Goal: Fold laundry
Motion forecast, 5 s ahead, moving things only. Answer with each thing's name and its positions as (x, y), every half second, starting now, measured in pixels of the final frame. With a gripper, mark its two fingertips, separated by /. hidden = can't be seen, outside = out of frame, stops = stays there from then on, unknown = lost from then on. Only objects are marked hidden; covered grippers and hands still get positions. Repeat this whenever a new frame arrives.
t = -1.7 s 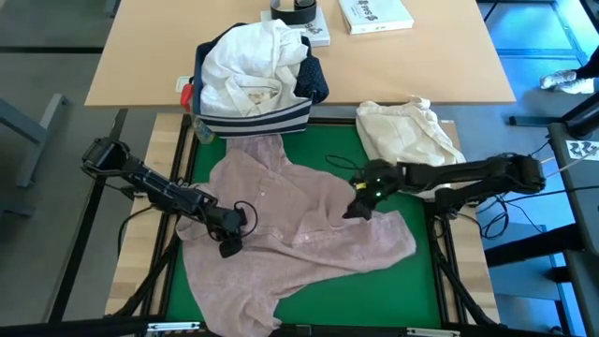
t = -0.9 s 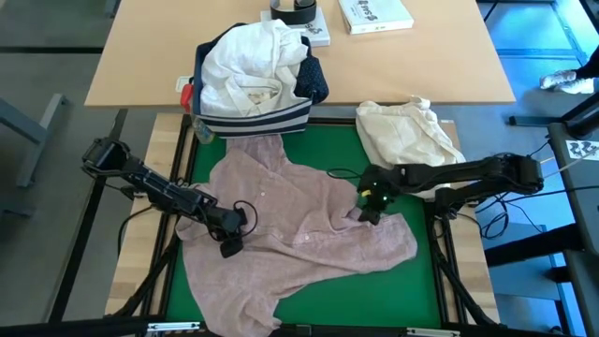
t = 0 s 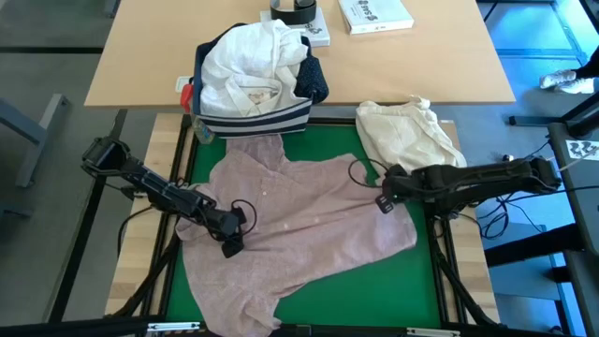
robot's left gripper: (238, 243)/(239, 247) (251, 229)/(252, 233) (252, 211)/(254, 215) (261, 209)/(263, 213) (290, 192)/(292, 195) (287, 201)/(288, 204) (288, 200)/(290, 203) (288, 200)/(290, 203) (285, 201)/(287, 204) (281, 180)/(283, 184) (244, 210)/(245, 214)
robot's right gripper: (388, 194)/(388, 194) (376, 190)/(382, 186) (369, 189)/(376, 182) (329, 185)/(334, 179) (312, 205)/(314, 198) (333, 175)/(337, 168) (323, 185)/(325, 178) (324, 182)/(324, 182) (377, 156)/(377, 156) (371, 158)/(377, 152) (382, 216)/(387, 208)

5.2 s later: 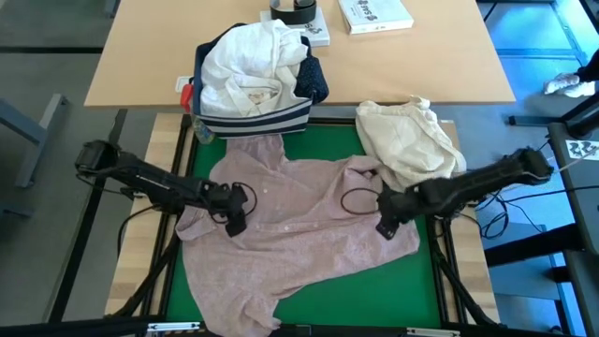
pink button-up shirt: (282, 227) (282, 233) (279, 233) (279, 233) (279, 233) (281, 232) (281, 232) (281, 232) (281, 232) (285, 236) (291, 240)
robot's left gripper: (242, 214)/(244, 217) (227, 207)/(230, 211) (248, 208)/(250, 212) (247, 209)/(249, 213) (237, 211)/(239, 214) (236, 210)/(238, 213) (261, 205)/(263, 210) (264, 229)/(265, 239) (241, 261)/(243, 269) (243, 298)/(243, 306) (240, 300)/(239, 307)
robot's right gripper: (381, 226)/(387, 219) (398, 262)/(404, 255) (388, 246)/(393, 237) (371, 199)/(378, 193) (381, 195)/(382, 194) (401, 188)/(401, 187) (387, 193)/(394, 187) (382, 242)/(385, 232) (376, 253)/(378, 243) (403, 279)/(403, 268) (385, 277)/(385, 266)

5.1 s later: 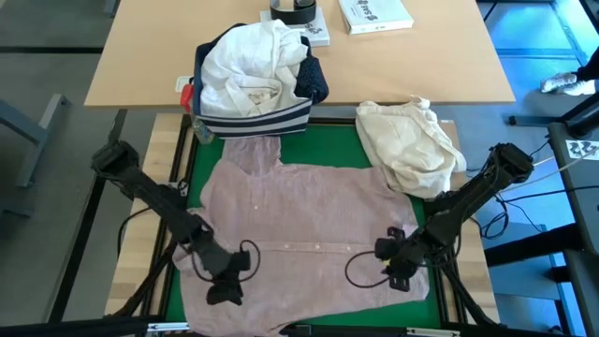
robot's left gripper: (242, 297)/(241, 304) (256, 283)/(252, 293) (251, 304)/(245, 318) (240, 335)/outside (239, 318)/(238, 322) (242, 304)/(242, 304) (256, 251)/(256, 252) (253, 305)/(250, 316) (249, 309)/(248, 317) (244, 313)/(244, 313) (232, 318)/(232, 318)
robot's right gripper: (380, 273)/(380, 262) (350, 275)/(350, 265) (356, 308)/(353, 295) (374, 323)/(370, 309) (372, 310)/(370, 296) (368, 301)/(367, 287) (365, 293)/(365, 280) (365, 293)/(365, 280) (365, 292)/(365, 279) (367, 299)/(367, 286) (381, 320)/(378, 307)

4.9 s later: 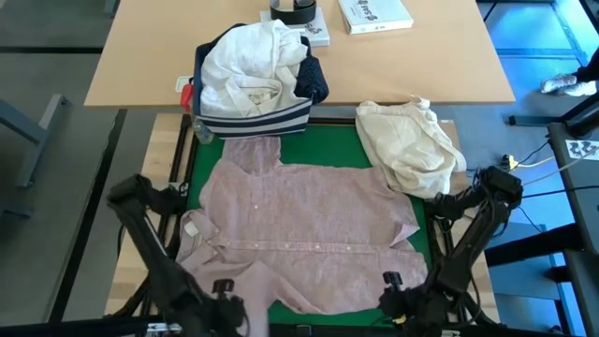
pink button-up shirt: (295, 235) (296, 233) (297, 231) (295, 225) (293, 218) (292, 218) (292, 218) (295, 222) (299, 228) stops
robot's left gripper: (233, 327)/(233, 327) (226, 291)/(226, 291) (221, 264)/(221, 264) (221, 222)/(221, 222) (217, 209)/(217, 209) (220, 212)/(220, 212) (220, 212)/(220, 213) (219, 216)/(219, 216) (227, 236)/(227, 237) (227, 321)/(227, 321) (227, 323)/(227, 323)
robot's right gripper: (381, 323)/(378, 309) (377, 308)/(375, 295) (376, 302)/(376, 297) (371, 272)/(371, 271) (366, 250)/(368, 245) (357, 283)/(357, 271) (360, 273)/(360, 269) (373, 276)/(373, 276) (388, 294)/(388, 294) outside (411, 333)/(411, 333)

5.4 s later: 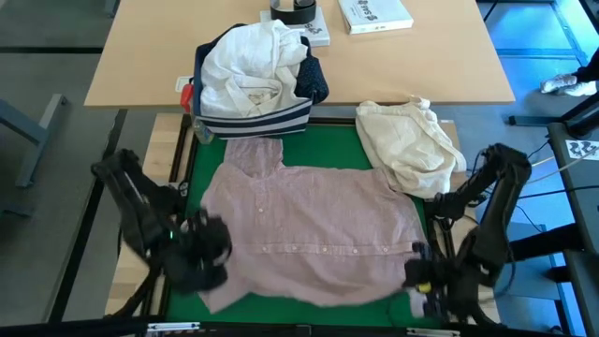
pink button-up shirt: (300, 230) (298, 214) (299, 209) (302, 203) (302, 203) (302, 202) (302, 202) (302, 202) (302, 201) (299, 197) (299, 197)
robot's left gripper: (230, 243)/(230, 243) (229, 168)/(229, 168) (252, 152)/(252, 152) (254, 131)/(254, 131) (252, 133)/(252, 133) (249, 137)/(252, 143) (233, 166)/(238, 172) (226, 174)/(232, 178) (233, 180)/(235, 182) (220, 158)/(220, 158) (223, 159)/(226, 162)
robot's right gripper: (401, 285)/(401, 284) (386, 212)/(386, 212) (377, 192)/(377, 192) (375, 187)/(375, 187) stops

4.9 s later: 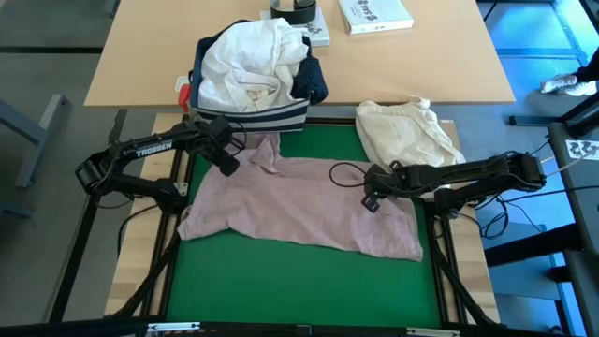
pink button-up shirt: (299, 197) (299, 197) (299, 197) (299, 201) (299, 209) (300, 220) (301, 233) (299, 239) stops
robot's left gripper: (223, 159)/(225, 160) (232, 164)/(236, 170) (211, 215)/(213, 222) (198, 231)/(200, 237) (193, 237)/(195, 243) (227, 225)/(229, 232) (221, 258)/(222, 265) (231, 256)/(232, 263) (235, 182)/(240, 189) (240, 169)/(246, 175) (248, 180)/(252, 187)
robot's right gripper: (372, 185)/(372, 185) (375, 200)/(378, 194) (367, 232)/(367, 224) (381, 232)/(383, 225) (393, 239)/(394, 231) (353, 229)/(354, 221) (363, 264)/(364, 256) (351, 250)/(350, 241) (307, 176)/(310, 170) (279, 166)/(284, 161) (278, 171)/(283, 166)

